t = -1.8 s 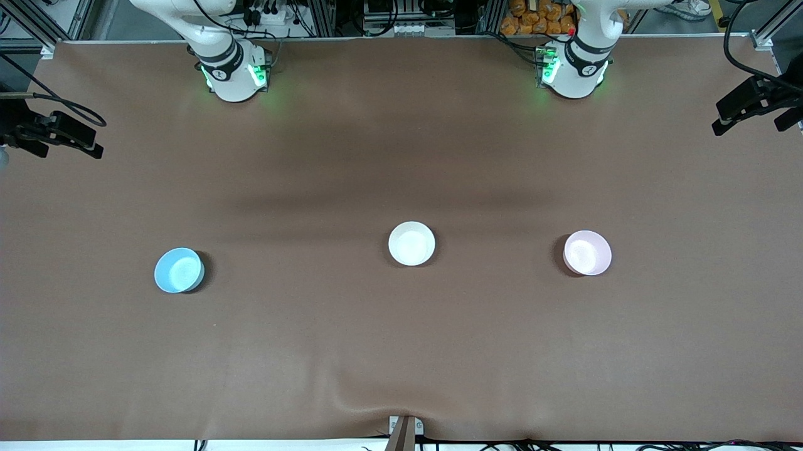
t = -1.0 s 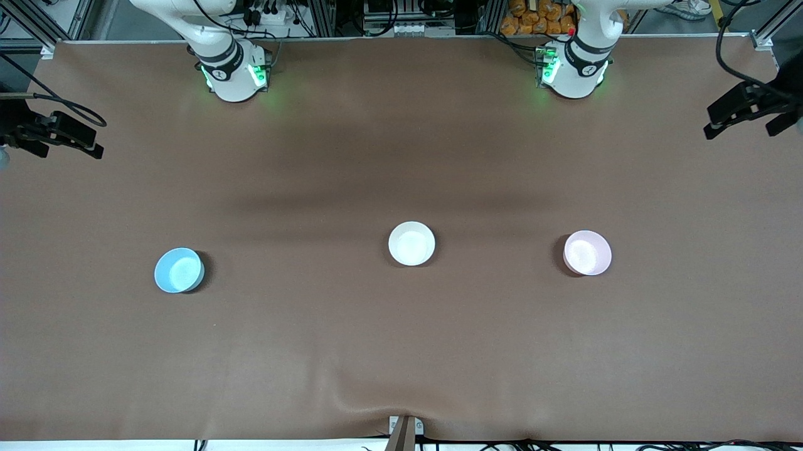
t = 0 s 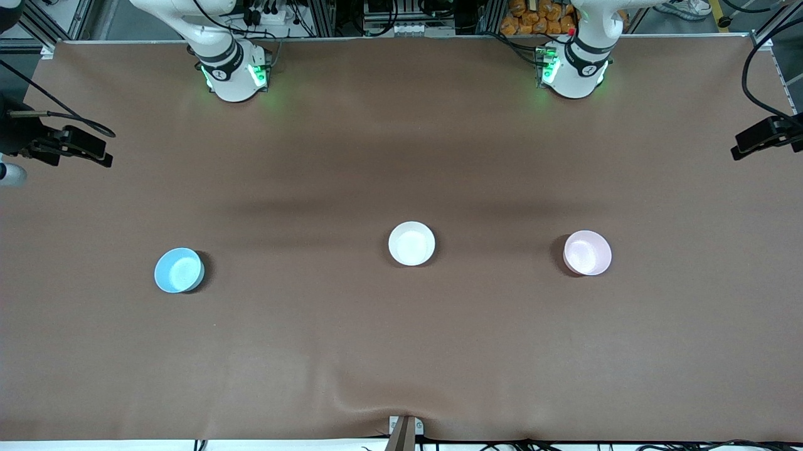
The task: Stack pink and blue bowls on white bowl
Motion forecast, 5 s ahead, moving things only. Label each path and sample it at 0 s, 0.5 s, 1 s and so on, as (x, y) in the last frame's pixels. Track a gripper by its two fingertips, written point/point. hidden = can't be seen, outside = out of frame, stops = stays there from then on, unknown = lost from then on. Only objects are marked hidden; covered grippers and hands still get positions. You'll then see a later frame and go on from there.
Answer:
robot's left gripper: (736, 155)/(791, 147) (721, 151)/(775, 143) (717, 147)/(770, 136) (708, 142)/(760, 130) (713, 138)/(767, 126) (711, 145)/(765, 133) (706, 151)/(758, 139) (676, 183)/(723, 174) (626, 220)/(666, 216) (608, 243)/(645, 238) (603, 259)/(636, 254)
robot's right gripper: (61, 161)/(109, 162) (65, 166)/(113, 167) (65, 166)/(112, 167) (64, 166)/(112, 167) (66, 168)/(114, 170) (72, 175)/(119, 177) (80, 189)/(125, 191) (85, 195)/(128, 198) stops

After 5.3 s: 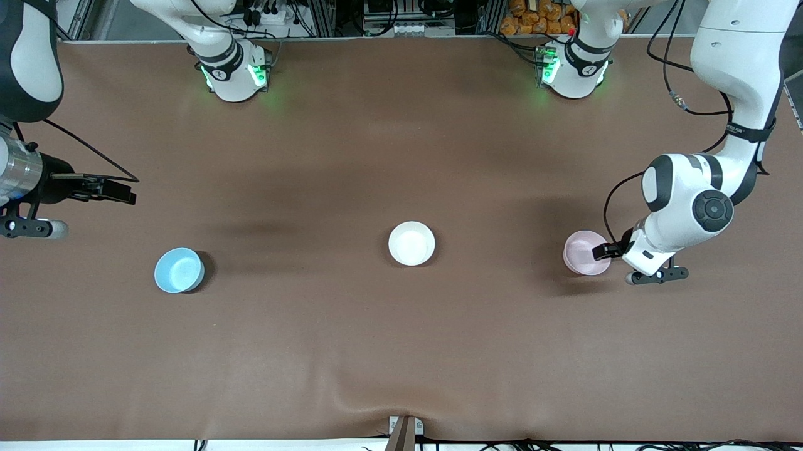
pink bowl: (587, 253) (587, 253) (580, 252) (528, 222) (485, 226) (442, 230) (410, 234) (411, 240) stops
blue bowl: (179, 271) (179, 271) (179, 271) (179, 271) (179, 271) (179, 271) (180, 270) (180, 268) (187, 266) (201, 265) (240, 258)
robot's left gripper: (598, 258)/(628, 254) (603, 255)/(610, 254) (604, 252)/(604, 252) (548, 223)/(549, 223) (459, 209)/(460, 209) (431, 228)/(432, 228) (429, 234)/(430, 234) (431, 240)/(432, 240) (421, 250)/(440, 251) (533, 233)/(577, 232) (663, 197)/(715, 197)
robot's right gripper: (90, 197)/(132, 199) (90, 197)/(133, 199) (90, 197)/(132, 199) (72, 215)/(113, 221) (88, 241)/(126, 245) (116, 263)/(149, 268) (137, 267)/(167, 272) (157, 262)/(173, 264) (163, 265)/(164, 265) (169, 265)/(170, 265) (218, 255)/(219, 256)

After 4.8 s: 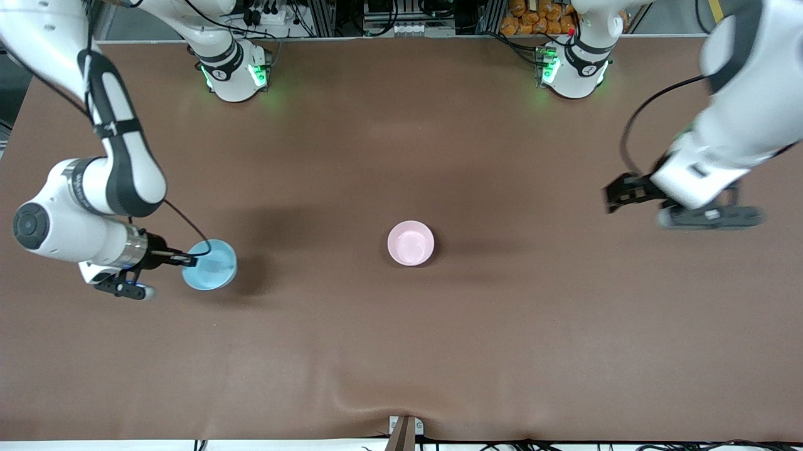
blue bowl: (208, 264) (283, 248) (348, 232) (385, 234) (398, 234) (405, 239) stops
robot's left gripper: (612, 209)/(661, 209) (707, 181)/(762, 178) (714, 139)/(766, 133) (704, 147)/(756, 143) (697, 149)/(749, 148) (687, 139)/(742, 140) (671, 121)/(724, 118) (678, 112)/(735, 108) (677, 119)/(734, 114) (668, 125)/(724, 121) (670, 127)/(725, 123)
robot's right gripper: (193, 261)/(194, 261) (267, 242)/(268, 242) (329, 225)/(330, 225) (369, 226)/(370, 227) (382, 228)/(383, 229) (388, 232)/(389, 233) (391, 232)/(392, 233) (389, 230)/(398, 235) (345, 240)/(375, 254) (237, 233)/(274, 245) (139, 215)/(179, 221)

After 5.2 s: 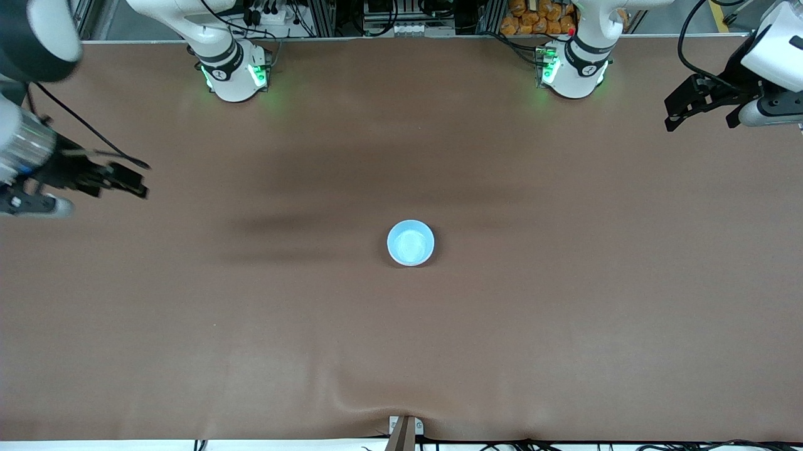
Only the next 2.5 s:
robot's right gripper: (102, 193)/(145, 195) (37, 160)/(86, 158) (30, 149)/(80, 148) (37, 147)/(86, 149) stops

